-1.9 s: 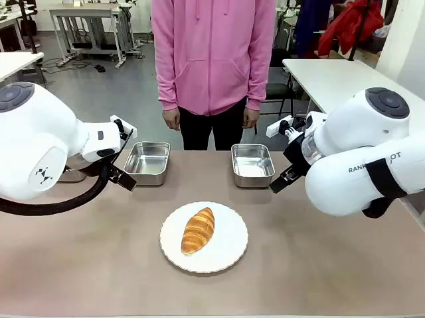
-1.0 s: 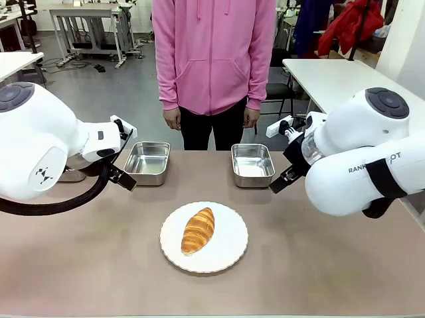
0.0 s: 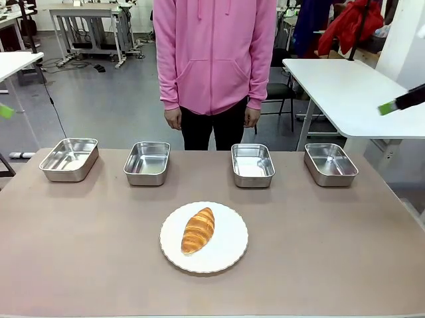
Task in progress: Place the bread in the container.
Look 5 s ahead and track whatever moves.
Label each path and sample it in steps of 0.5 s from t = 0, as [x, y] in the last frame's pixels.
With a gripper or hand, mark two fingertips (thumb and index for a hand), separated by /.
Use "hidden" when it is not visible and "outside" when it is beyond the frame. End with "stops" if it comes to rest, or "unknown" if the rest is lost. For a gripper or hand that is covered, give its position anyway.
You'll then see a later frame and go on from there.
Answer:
robot's left gripper: [12, 119]/[5, 111] outside outside stops
robot's right gripper: [399, 104]/[383, 110] [397, 112]/[390, 115] [399, 107]/[393, 109] stops

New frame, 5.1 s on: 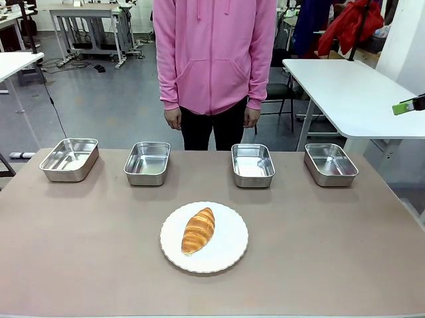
hand on the left: [179, 127]/[178, 129] [179, 127]/[178, 129] [179, 127]/[178, 129] [179, 127]/[178, 129] [179, 127]/[178, 129] [179, 127]/[178, 129] [178, 126]/[177, 129] [178, 125]/[177, 128] [179, 123]/[177, 126] [195, 123]/[193, 126] [195, 122]/[194, 125]
hand on the right: [245, 125]/[247, 127] [245, 125]/[247, 127] [245, 125]/[247, 127] [245, 125]/[247, 127] [245, 125]/[247, 127] [245, 125]/[247, 127] [246, 128]/[249, 131] [248, 130]/[253, 135] [247, 136]/[254, 144] stops

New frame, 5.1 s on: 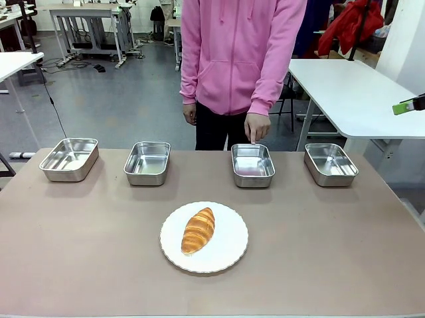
hand on the left: [195, 122]/[193, 125] [179, 126]/[177, 129] [173, 128]/[171, 131] stops
robot's right gripper: [401, 107]/[394, 110] [397, 105]/[390, 107] [341, 98]/[318, 99] [257, 144]/[225, 140] [229, 178]/[197, 169] [243, 175]/[211, 168] [238, 200]/[204, 192] [224, 218]/[193, 207] [215, 235]/[184, 224] [212, 236]/[189, 228] [209, 233]/[189, 227]

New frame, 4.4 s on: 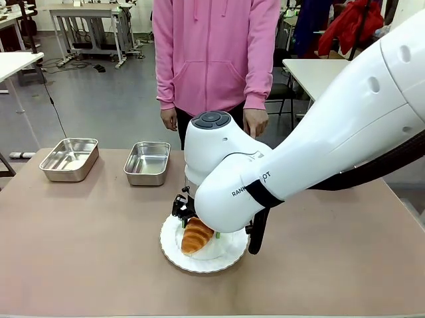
golden croissant: [198, 231] [199, 225] [199, 219] [212, 200] [243, 160] [258, 146] [254, 151] [253, 151] [257, 162] stops
hand on the right: [247, 134]/[254, 144] [247, 134]/[254, 144] [247, 134]/[254, 144] [247, 134]/[254, 144] [247, 134]/[254, 144] [247, 134]/[254, 144] [247, 134]/[254, 144] [247, 134]/[254, 144] [247, 134]/[254, 144] [247, 134]/[254, 144] [246, 129]/[251, 136]
robot's right gripper: [214, 237]/[189, 228] [209, 233]/[189, 227] [209, 233]/[189, 226] [223, 197]/[202, 193] [255, 154]/[234, 153] [267, 146]/[249, 147] [259, 150]/[243, 151] [259, 149]/[241, 150] [263, 147]/[238, 149] stops

